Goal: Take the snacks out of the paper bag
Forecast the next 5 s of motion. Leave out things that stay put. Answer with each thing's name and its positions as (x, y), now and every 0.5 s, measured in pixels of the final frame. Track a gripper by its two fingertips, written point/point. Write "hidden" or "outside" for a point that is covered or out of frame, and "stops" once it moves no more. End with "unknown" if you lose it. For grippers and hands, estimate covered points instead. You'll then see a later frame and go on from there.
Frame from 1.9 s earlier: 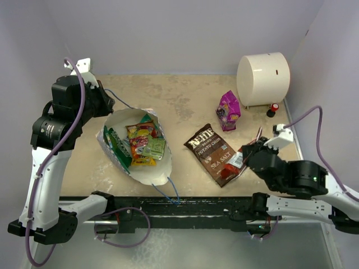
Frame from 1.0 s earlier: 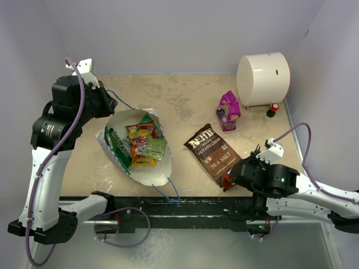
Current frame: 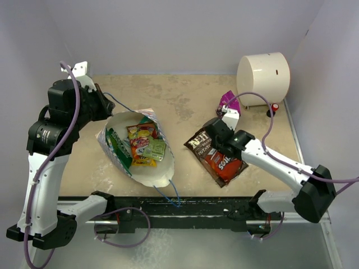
red Doritos bag: (224, 157) (218, 152) (212, 148) (211, 147) stops
green REAL crisps bag: (119, 150) (119, 150) (118, 150) (119, 150) (120, 150) (119, 150) (118, 151) (116, 151) (120, 150) (129, 145) (164, 128)
small light green packet: (155, 149) (155, 149) (155, 149) (155, 149) (154, 150) hidden hidden hidden hidden (153, 155) (151, 156)
robot's left gripper: (114, 103)/(114, 103) (113, 105)/(113, 105) (112, 105)/(112, 105) (115, 105)/(115, 105) (116, 105)/(116, 105) (117, 107)/(117, 107) (118, 108)/(118, 108) (116, 108)/(116, 108) (112, 108)/(112, 108) (107, 108)/(107, 108) (105, 107)/(105, 107)
robot's right gripper: (218, 140)/(218, 140) (209, 133)/(210, 133) (195, 123)/(210, 129) (186, 111)/(203, 108) (134, 145)/(141, 131) (118, 151)/(124, 138) (104, 153)/(112, 141) (110, 150)/(115, 145) (113, 151)/(113, 151) (120, 132)/(120, 132) (160, 106)/(160, 106)

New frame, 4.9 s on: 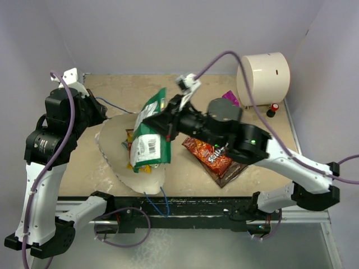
green REAL crisps bag: (151, 133) (215, 109) (221, 144) (229, 147) (235, 151) (233, 154) (226, 154) (221, 150) (215, 146) (212, 144) (212, 142)
robot's left gripper: (105, 107)/(105, 107) (105, 107)/(105, 107) (108, 106)/(108, 106) (109, 106)/(109, 106) (109, 106)/(109, 106) (109, 106)/(109, 106) (107, 109)/(107, 109) (104, 109)/(104, 109) (103, 110)/(103, 110) (105, 110)/(105, 110) (111, 112)/(111, 112)
robot's right gripper: (143, 118)/(143, 118) (214, 89)/(214, 89) (228, 125)/(228, 125) (231, 138)/(231, 138) (236, 142)/(236, 142) (230, 141)/(230, 141) (222, 134)/(222, 134) (209, 129)/(209, 129) (201, 128)/(209, 131) (185, 117)/(203, 120) (160, 134)/(173, 117)

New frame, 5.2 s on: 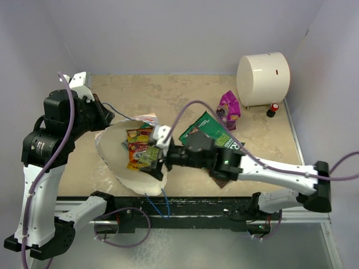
orange Fox's candy bag: (141, 146) (143, 146) (143, 146) (143, 145) (140, 145) (134, 149) (138, 150) (153, 145) (177, 126) (211, 125) (210, 131)
robot's left gripper: (114, 114)/(114, 114) (123, 118)/(123, 118) (125, 120)/(125, 120) (124, 121)/(124, 121) (123, 123)/(123, 123) (122, 125)/(122, 125) (121, 124)/(121, 124) (116, 122)/(116, 122) stops
robot's right gripper: (140, 166)/(147, 143) (128, 156)/(142, 144) (127, 150)/(144, 140) (136, 147)/(140, 144) (134, 148)/(134, 148) (129, 147)/(129, 147) (137, 147)/(137, 147) (150, 146)/(150, 146) (178, 119)/(178, 119) (208, 116)/(208, 116) (207, 124)/(207, 124)

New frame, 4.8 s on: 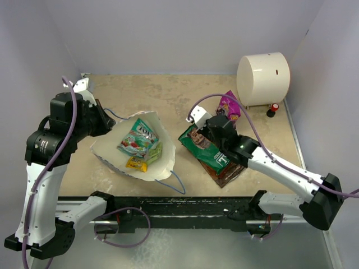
teal Fox's candy bag: (137, 139) (137, 139) (137, 140) (137, 140) (137, 141) (138, 142) (139, 142) (140, 139) (141, 132) (141, 134) (142, 137)
small light green packet: (151, 153) (152, 153) (153, 154) (153, 154) (153, 154) hidden hidden (155, 149) (155, 142) (155, 151) (156, 156)
yellow M&M's packet: (136, 164) (137, 165) (137, 165) (137, 165) (137, 165) (137, 166) (137, 167) (138, 163) (138, 154) (139, 159) (141, 163)
robot's left gripper: (115, 121)/(115, 121) (114, 121)/(114, 121) (113, 122)/(113, 122) (113, 122)/(113, 122) (116, 124)/(116, 124) (126, 129)/(126, 129) (130, 130)/(130, 130) (130, 132)/(130, 132) (128, 131)/(128, 131) (125, 127)/(125, 127) (124, 126)/(124, 126)
robot's right gripper: (208, 123)/(208, 123) (204, 125)/(204, 125) (199, 137)/(199, 137) (194, 148)/(197, 140) (171, 143)/(180, 129) (138, 164)/(144, 147) (130, 161)/(140, 143) (131, 144)/(142, 131) (136, 133)/(136, 133) (134, 135)/(134, 135) (133, 142)/(133, 142)

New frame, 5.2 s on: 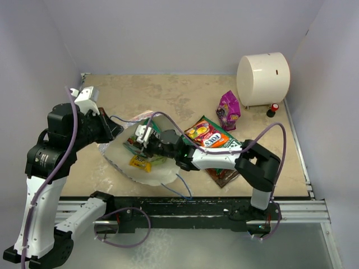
checkered paper bag with blue handles: (142, 150) (142, 149) (140, 149) (138, 149) (136, 149) (135, 149) (134, 144) (135, 156) (134, 152) (133, 147) (136, 140)
teal Fox's candy bag: (142, 138) (141, 140) (136, 140) (133, 143) (131, 143) (133, 140) (133, 137) (136, 143) (129, 143) (128, 139) (131, 133)
yellow M&M's packet: (141, 164) (143, 164) (145, 164) (140, 167) (136, 169) hidden (130, 163) (128, 166) (130, 166) (130, 162) (131, 151)
robot's left gripper: (123, 127)/(123, 127) (129, 126)/(129, 126) (143, 104)/(143, 104) (141, 114)/(141, 114) (144, 141)/(144, 141) (140, 104)/(140, 104) (156, 92)/(156, 92) (142, 138)/(142, 138) (143, 135)/(143, 135) (143, 134)/(143, 134) (140, 132)/(140, 132)
robot's right gripper: (133, 144)/(133, 144) (139, 149)/(143, 143) (113, 163)/(119, 152) (118, 159)/(125, 148) (135, 165)/(142, 150) (124, 177)/(128, 160) (110, 164)/(118, 148) (134, 169)/(143, 154) (126, 158)/(137, 141) (124, 150)/(132, 138) (129, 135)/(129, 135)

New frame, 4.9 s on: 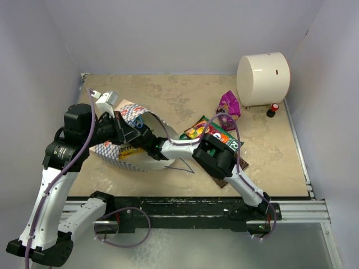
teal Fox's candy bag: (131, 133) (132, 132) (134, 142) (143, 146) (152, 146) (174, 142) (199, 130) (217, 133) (219, 143) (216, 144) (216, 142)
robot's left gripper: (141, 133)/(141, 133) (136, 128)/(136, 128) (136, 127)/(136, 127) (136, 124)/(136, 124) (135, 123)/(135, 123) (134, 125)/(134, 125) (133, 125)/(133, 125) (133, 123)/(133, 123) (134, 124)/(134, 124) (133, 125)/(133, 125) (145, 131)/(145, 131)
robot's right gripper: (129, 135)/(129, 135) (133, 137)/(133, 137) (135, 147)/(135, 147) (146, 154)/(146, 154) (157, 150)/(157, 150) (178, 145)/(178, 145) (203, 135)/(203, 135) (212, 138)/(212, 138) (216, 148)/(216, 148) (212, 154)/(213, 149) (198, 147)/(205, 129)

